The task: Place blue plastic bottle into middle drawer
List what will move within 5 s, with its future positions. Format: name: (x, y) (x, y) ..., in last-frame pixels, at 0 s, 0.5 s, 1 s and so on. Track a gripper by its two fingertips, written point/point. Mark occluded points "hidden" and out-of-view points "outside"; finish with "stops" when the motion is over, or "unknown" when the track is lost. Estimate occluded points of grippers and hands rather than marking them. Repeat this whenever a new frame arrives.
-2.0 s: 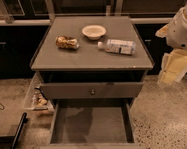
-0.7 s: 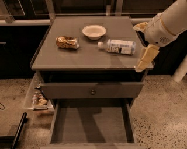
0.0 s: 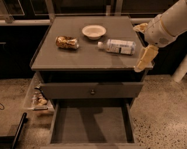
robot gripper with yellow fingers: (136, 70)/(134, 29) (130, 65)/(130, 26) (125, 60)/(127, 25) (124, 58)/(127, 27) (124, 59)/(127, 30) (122, 59)/(125, 32) (120, 58)/(122, 36) (118, 54)/(120, 40) (118, 53)/(120, 41) (119, 53)/(120, 42) (120, 55)/(121, 43)

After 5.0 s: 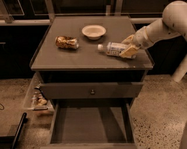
clear plastic bottle with blue label: (118, 50) (121, 53) (124, 58) (126, 68) (126, 75) (125, 80) (123, 84) (120, 94) (118, 105) (115, 106) (109, 109)
robot gripper with yellow fingers: (120, 55)/(121, 43) (123, 58)/(124, 45) (127, 64)/(127, 49) (128, 76)/(129, 60) (128, 83)/(129, 66) (127, 87)/(128, 72) (125, 92)/(127, 77) (122, 102)/(123, 87) (120, 111)/(122, 98) (118, 112)/(119, 99) (112, 116)/(113, 103)

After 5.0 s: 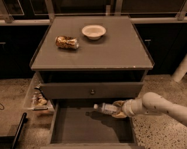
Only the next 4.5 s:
clear plastic bottle with blue label: (109, 109) (107, 111) (105, 113) (103, 113) (103, 113) (104, 112) (105, 111) stops
robot gripper with yellow fingers: (112, 116)/(113, 103) (110, 117)/(110, 106) (108, 119)/(110, 107) (105, 120)/(107, 108) (105, 120)/(107, 108) (105, 125)/(109, 104) (106, 129)/(111, 101) (110, 132)/(114, 101) (114, 135)/(116, 102) (116, 137)/(118, 102)

